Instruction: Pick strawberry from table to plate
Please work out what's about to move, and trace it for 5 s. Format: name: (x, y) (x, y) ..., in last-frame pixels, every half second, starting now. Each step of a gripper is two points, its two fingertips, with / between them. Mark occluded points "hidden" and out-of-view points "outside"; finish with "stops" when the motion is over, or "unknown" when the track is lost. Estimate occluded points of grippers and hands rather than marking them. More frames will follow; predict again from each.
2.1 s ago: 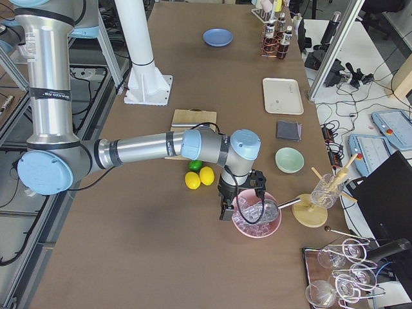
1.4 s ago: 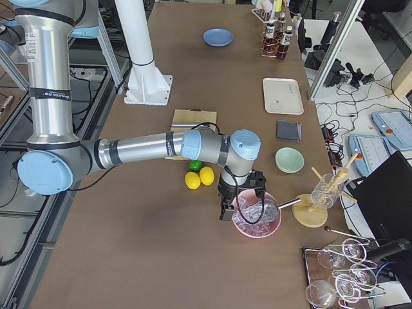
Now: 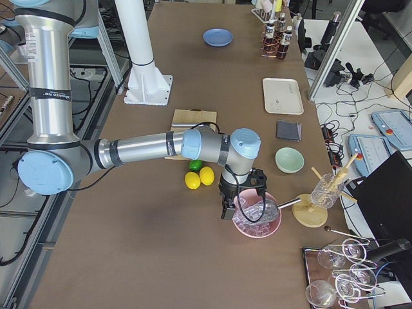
blue plate: (218, 37) (218, 37) (218, 37) (218, 37) (218, 37) (217, 37) (214, 38) (221, 43) (230, 48) (231, 62) (229, 79)
robot's left gripper: outside outside outside/(238, 4) (237, 16)/(233, 20) (228, 25)/(224, 29) (224, 31)/(220, 34) (219, 34)/(219, 34) (224, 29)/(224, 29) (234, 35)/(234, 35) (232, 58)/(232, 58) (232, 73)/(232, 73)
robot's right gripper: (223, 196)/(224, 217) (225, 193)/(227, 215) (233, 180)/(238, 201) (242, 171)/(248, 191) (240, 173)/(247, 193) (239, 174)/(246, 194) stops

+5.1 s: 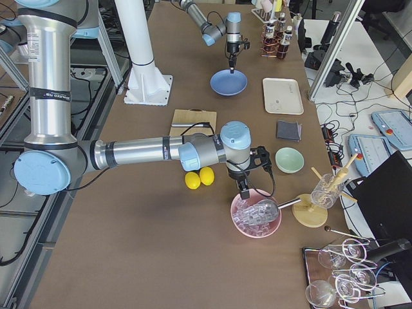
robot's left gripper: (232, 75)/(232, 75) (232, 80)/(231, 80) (237, 68)/(234, 72) (245, 35)/(242, 40) (243, 6)/(241, 10) outside/(234, 2) stops
robot's right gripper: (237, 176)/(244, 196) (236, 175)/(243, 194) (245, 156)/(249, 174) (246, 138)/(248, 153) (244, 127)/(245, 141) (248, 127)/(249, 140) (247, 131)/(248, 143) (245, 132)/(246, 143) (246, 131)/(246, 136) (247, 105)/(245, 109) (235, 91)/(233, 95)

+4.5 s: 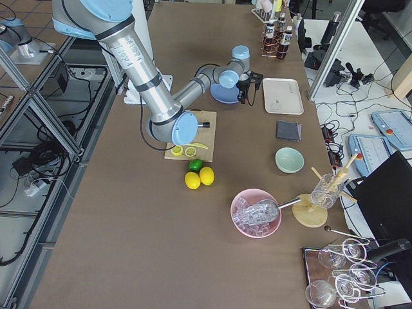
robot's right gripper: (246, 103)/(245, 107) (235, 91)/(233, 95) (229, 91)/(227, 94) (229, 91)/(227, 95) (235, 85)/(231, 95) (248, 87)/(245, 97) (257, 117)/(258, 130) (251, 160)/(257, 177) (238, 196)/(245, 217) (224, 212)/(227, 236) (223, 212)/(226, 236)

